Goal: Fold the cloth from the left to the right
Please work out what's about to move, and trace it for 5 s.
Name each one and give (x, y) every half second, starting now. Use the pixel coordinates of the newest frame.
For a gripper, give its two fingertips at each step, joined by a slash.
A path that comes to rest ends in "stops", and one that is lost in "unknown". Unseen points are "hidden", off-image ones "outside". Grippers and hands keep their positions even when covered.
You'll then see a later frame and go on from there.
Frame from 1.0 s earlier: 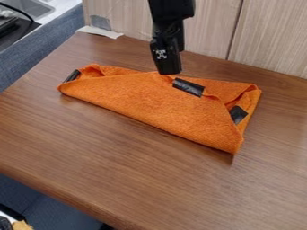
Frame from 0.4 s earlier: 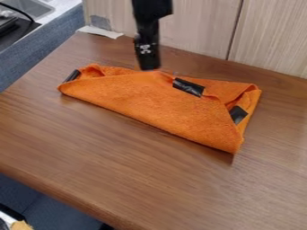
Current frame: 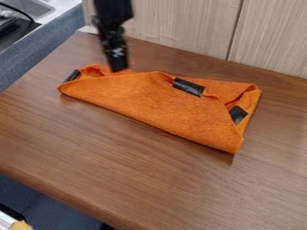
orange cloth: (176, 102) (176, 102) (176, 102) (176, 102) (176, 102) (179, 97) (189, 99) (201, 106) (203, 109) (201, 109) (200, 109)
black robot gripper: (120, 71)/(108, 52) (94, 71)/(71, 60) (85, 81)/(57, 75) (79, 88)/(61, 84) (73, 87)/(66, 85) (88, 55)/(81, 53) (142, 47)/(135, 45) (197, 80)/(191, 76) (209, 118)/(201, 110) (209, 120)/(194, 104) (209, 121)/(187, 97)

